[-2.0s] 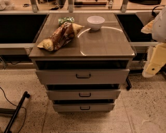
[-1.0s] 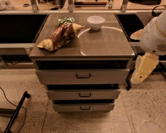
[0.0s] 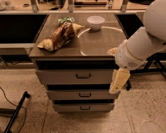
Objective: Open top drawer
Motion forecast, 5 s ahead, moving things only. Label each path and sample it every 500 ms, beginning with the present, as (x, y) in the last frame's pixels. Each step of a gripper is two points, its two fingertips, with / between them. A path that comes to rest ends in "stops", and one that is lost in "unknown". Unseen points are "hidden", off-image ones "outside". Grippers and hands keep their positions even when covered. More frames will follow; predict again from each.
gray top drawer: (83, 73) (83, 73) (83, 73) (83, 73) (83, 73) (83, 73) (83, 73) (83, 73) (83, 75) (83, 77) (83, 79)
robot gripper with yellow fingers: (107, 53)/(111, 92) (104, 59)/(108, 97) (100, 65)/(105, 101) (98, 68)/(103, 103) (98, 66)/(104, 99) (99, 65)/(105, 96) (99, 65)/(105, 94) (99, 67)/(104, 93) (102, 70)/(104, 90) (102, 76)/(104, 87) (103, 80)/(105, 87)

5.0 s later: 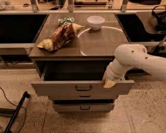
gray top drawer: (83, 79) (83, 79) (83, 79) (83, 79) (83, 79) (83, 80) (83, 82) (83, 84) stops
robot gripper with yellow fingers: (103, 80)/(105, 87) (103, 80)/(104, 86) (102, 79)/(104, 86) (103, 70)/(108, 96) (103, 71)/(111, 102) (105, 77)/(112, 105) (105, 84)/(109, 102) (105, 89)/(108, 99) (106, 90)/(108, 100) (106, 91)/(109, 101) (106, 85)/(112, 106)

